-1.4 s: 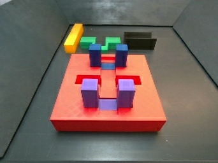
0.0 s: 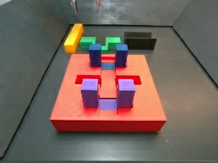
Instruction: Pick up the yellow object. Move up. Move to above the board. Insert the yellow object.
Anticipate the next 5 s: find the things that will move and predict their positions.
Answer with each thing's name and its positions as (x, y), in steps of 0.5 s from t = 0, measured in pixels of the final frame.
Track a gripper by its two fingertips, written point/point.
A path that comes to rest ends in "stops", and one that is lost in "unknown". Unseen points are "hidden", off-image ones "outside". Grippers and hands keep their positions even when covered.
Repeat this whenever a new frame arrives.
yellow bar: (74, 38) (74, 38) (74, 38) (74, 38) (74, 38) (74, 38) (73, 38) (73, 38) (72, 38) (73, 38) (71, 35)
gripper: (97, 11)/(77, 12) (91, 23)/(71, 23) (84, 27)/(65, 27) (81, 34)/(62, 34) (80, 36)/(62, 35) (83, 36)/(64, 35) (83, 37)/(64, 36) (77, 37)/(69, 37) stops

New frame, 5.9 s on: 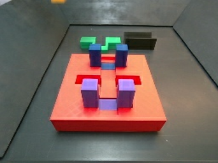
yellow bar: (60, 0) hidden hidden hidden hidden hidden (140, 27) (142, 33) (145, 40) (134, 46) (118, 51)
gripper: outside outside outside outside outside outside (147, 25)/(128, 23) (155, 38)/(138, 37) (153, 38)/(136, 37) (142, 39)/(125, 37) (124, 51)/(107, 48)

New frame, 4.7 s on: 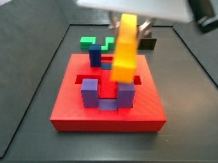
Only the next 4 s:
yellow bar: (126, 48) (113, 53) (111, 57) (107, 64) (108, 66) (110, 71) (111, 77) (112, 82) (111, 82)
gripper: (136, 43)/(119, 40) (121, 51)/(105, 48) (122, 50)/(105, 47) (115, 57)/(98, 55) (116, 59)/(99, 57) (117, 64)/(101, 62) (119, 72)/(104, 71) (118, 76)/(103, 74) (116, 76)/(101, 75)

